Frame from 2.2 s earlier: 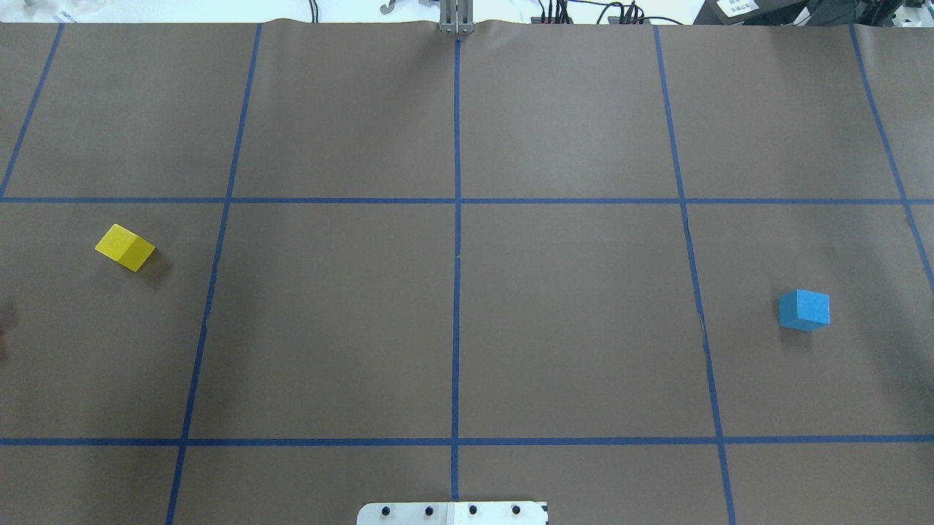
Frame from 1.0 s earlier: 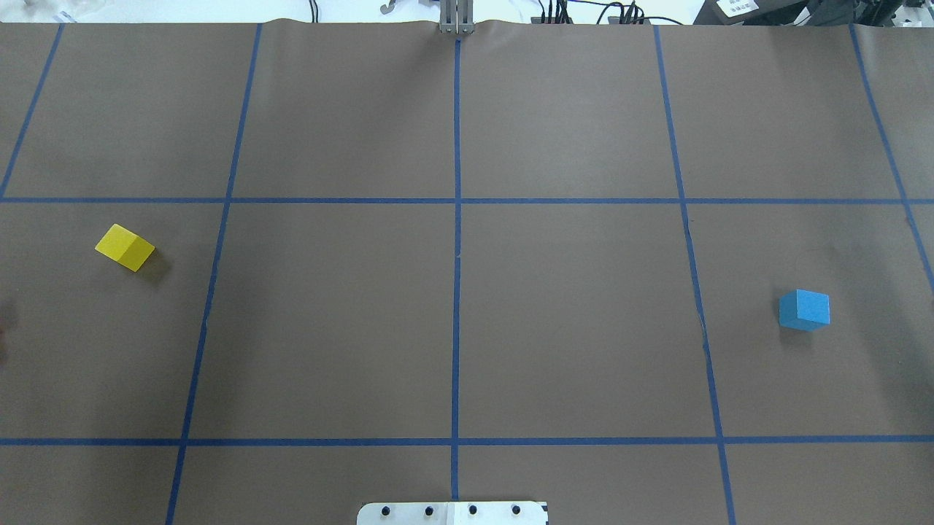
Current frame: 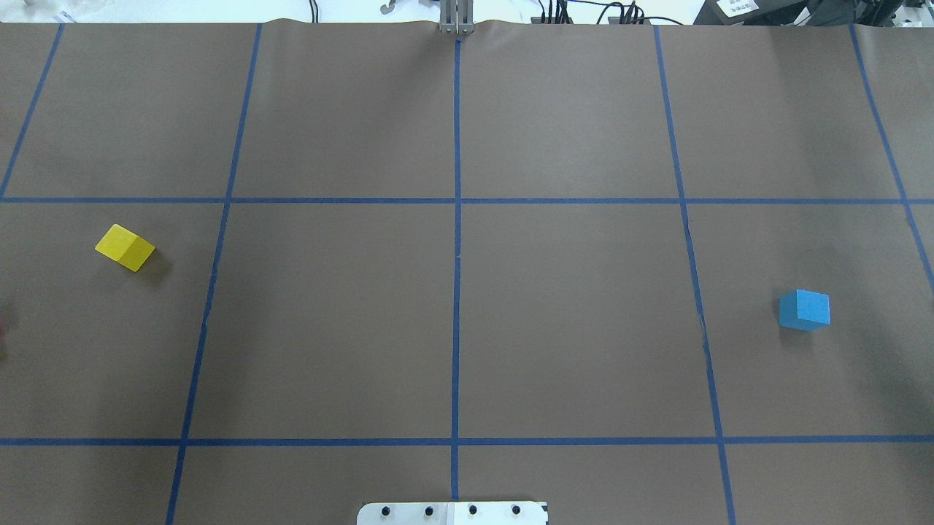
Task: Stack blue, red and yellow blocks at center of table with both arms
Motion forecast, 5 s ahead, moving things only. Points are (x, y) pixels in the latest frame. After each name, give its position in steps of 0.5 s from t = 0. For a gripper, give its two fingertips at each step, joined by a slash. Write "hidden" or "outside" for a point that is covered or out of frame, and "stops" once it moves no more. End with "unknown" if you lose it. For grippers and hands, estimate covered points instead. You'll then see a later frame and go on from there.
blue block: (804, 311) (804, 311) (804, 311) (804, 311) (804, 311) (805, 311) (805, 311) (765, 285) (693, 254) (557, 237) (476, 239)
robot's right gripper: outside (869, 281)/(924, 288) (813, 306)/(868, 315) (798, 302)/(852, 308) (792, 309)/(846, 314) (780, 307)/(833, 313) (784, 312)/(825, 316) (765, 301)/(795, 304) (624, 244)/(656, 246) (503, 239)/(534, 241) (455, 242)/(485, 244)

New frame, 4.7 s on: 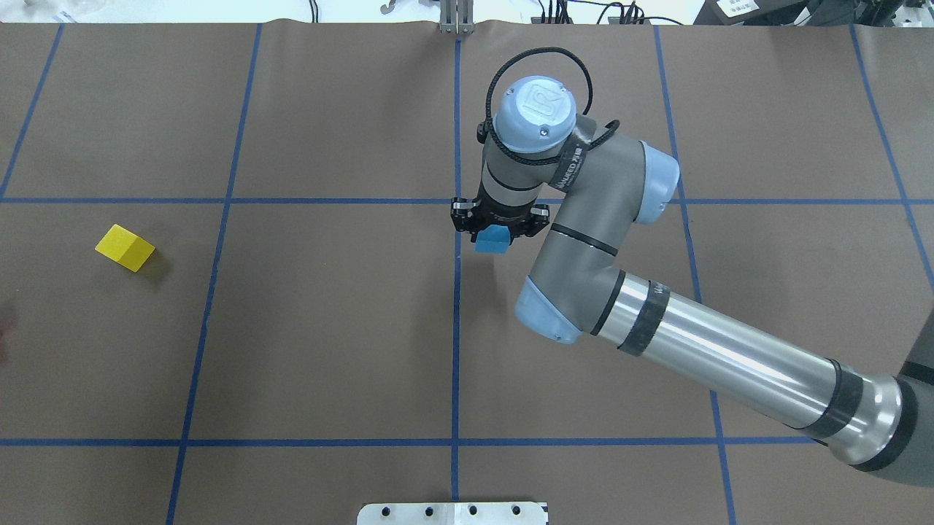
blue block: (493, 235) (468, 241) (463, 245) stops
robot's right gripper: (477, 238)/(508, 240) (451, 246)/(482, 248) (447, 253)/(477, 254) (447, 253)/(477, 255) (447, 253)/(477, 254) (447, 255)/(477, 256) (447, 256)/(477, 257) (448, 256)/(477, 258) (441, 255)/(477, 256) (428, 251)/(479, 253) (449, 246)/(503, 249)

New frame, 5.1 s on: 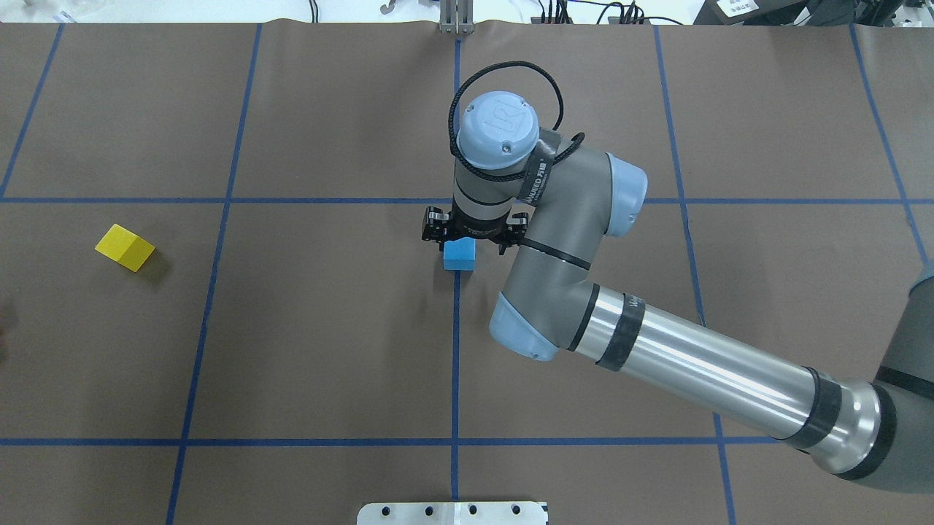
red block: hidden hidden hidden hidden hidden hidden hidden (6, 308) (118, 253) (316, 232) (389, 228)
robot's left gripper: outside outside/(36, 251) outside/(26, 296) outside outside outside outside outside/(9, 306) (119, 254)/(152, 244) (305, 231)/(338, 228) (408, 223)/(440, 224)
robot's right gripper: (457, 245)/(512, 248) (549, 230)/(606, 235) (595, 229)/(652, 231) (596, 229)/(653, 231) (597, 229)/(654, 231) (597, 229)/(655, 231) (597, 229)/(655, 231) (599, 225)/(656, 228) (609, 219)/(666, 222) (642, 210)/(700, 214) (690, 212)/(749, 214)

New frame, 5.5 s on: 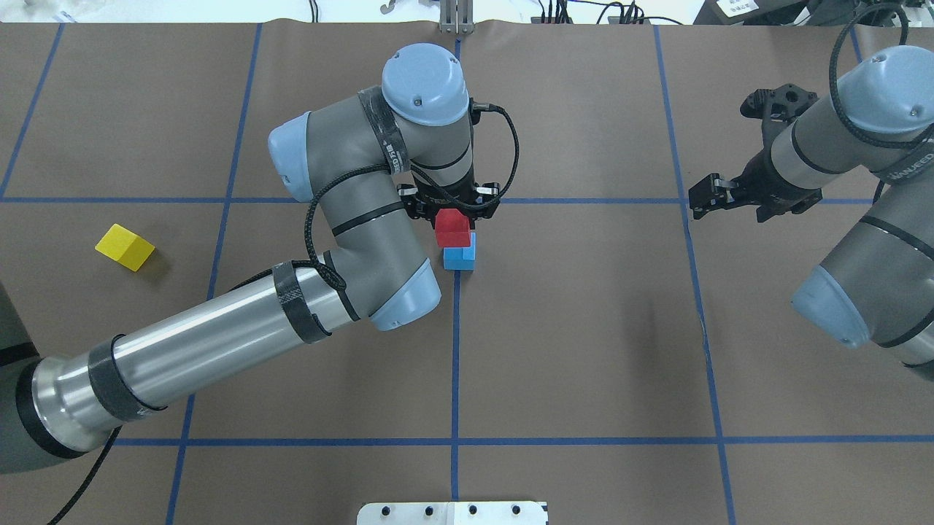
robot's left gripper: (439, 225)/(471, 225) (445, 233)/(477, 233) (445, 230)/(476, 230) (446, 236)/(477, 236) (445, 237)/(477, 237) (445, 237)/(476, 237) (445, 237)/(476, 237) (444, 237)/(476, 237) (438, 234)/(487, 235) (436, 223)/(493, 226) (332, 222)/(394, 234)

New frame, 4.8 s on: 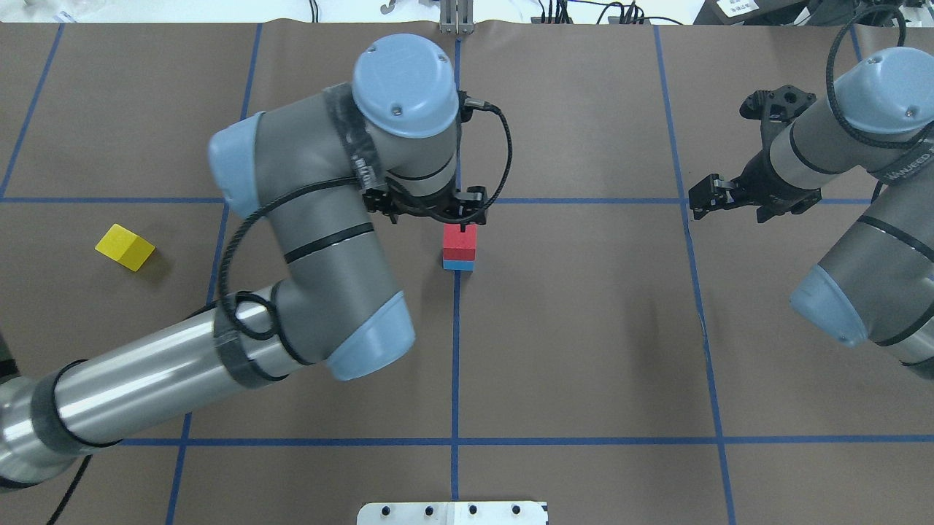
yellow block: (126, 248) (126, 248) (126, 248) (126, 248) (126, 248) (126, 248) (126, 248) (126, 248) (128, 248) (185, 232) (284, 211)
robot's left gripper: (396, 217)/(458, 226) (236, 229)/(297, 245) (116, 236)/(167, 260) (88, 244)/(136, 268) (102, 247)/(146, 269) (91, 229)/(134, 252) (95, 227)/(138, 249) (103, 230)/(144, 251) (112, 235)/(146, 251) (163, 226)/(189, 233) (313, 213)/(346, 215)
robot's right gripper: (698, 215)/(756, 217) (698, 214)/(757, 216) (699, 212)/(757, 215) (700, 213)/(758, 216) (699, 214)/(757, 217) (698, 214)/(757, 217) (697, 213)/(756, 217) (697, 214)/(756, 217) (695, 215)/(753, 218) (705, 202)/(763, 207) (792, 191)/(851, 193)

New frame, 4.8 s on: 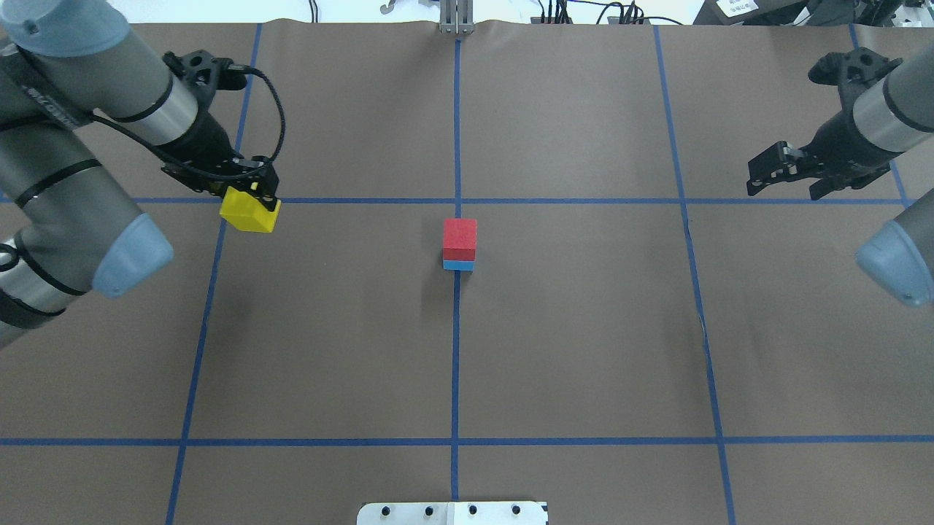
yellow block: (250, 210) (335, 212) (421, 215) (459, 215) (457, 217) (458, 221) stops
robot's left gripper: (243, 205)/(275, 208) (405, 216)/(440, 218) (448, 215)/(482, 216) (443, 209)/(477, 210) (440, 213)/(474, 215) (441, 215)/(475, 216) (443, 216)/(476, 217) (445, 221)/(478, 222) stops
robot's right gripper: (750, 191)/(808, 195) (842, 193)/(901, 194) (857, 200)/(916, 201) stops

